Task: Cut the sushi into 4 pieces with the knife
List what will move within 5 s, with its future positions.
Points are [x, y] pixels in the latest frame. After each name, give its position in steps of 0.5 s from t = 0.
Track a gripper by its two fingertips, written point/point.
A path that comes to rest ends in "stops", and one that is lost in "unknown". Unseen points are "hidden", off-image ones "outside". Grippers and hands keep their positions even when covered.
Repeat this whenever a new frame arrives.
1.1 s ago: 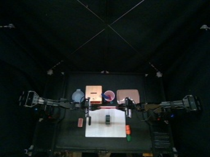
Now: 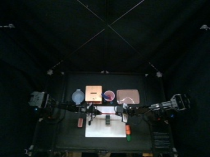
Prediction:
red knife: [109, 114] [108, 115] [108, 116] [108, 116] [108, 117] [108, 117] [108, 118] [109, 118] [109, 119] [109, 120] [108, 120]
sushi roll piece: [108, 116] [108, 116] [108, 116] [108, 116] [108, 116] [108, 115] [108, 114] [108, 113] stops
robot's left gripper: [100, 113]/[100, 113] [100, 115]/[100, 115] [101, 116]/[101, 116] [101, 116]/[101, 116] [101, 116]/[101, 116] [101, 116]/[101, 116] [101, 112]/[101, 112] [101, 116]/[101, 116] [101, 119]/[101, 119] stops
robot's right gripper: [116, 114]/[116, 114] [116, 118]/[116, 117] [117, 117]/[117, 116] [116, 117]/[116, 116] [116, 117]/[116, 116] [116, 118]/[116, 117] [116, 113]/[116, 113] [117, 117]/[117, 117] [117, 119]/[117, 119] stops

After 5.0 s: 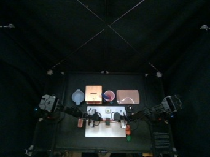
robot's left gripper: [101, 120]/[101, 121] [100, 120]/[100, 120] [101, 116]/[101, 117] [100, 119]/[100, 120] [100, 122]/[100, 122] [101, 123]/[100, 123] [100, 123]/[100, 124] [100, 123]/[100, 123] [100, 124]/[100, 124] stops

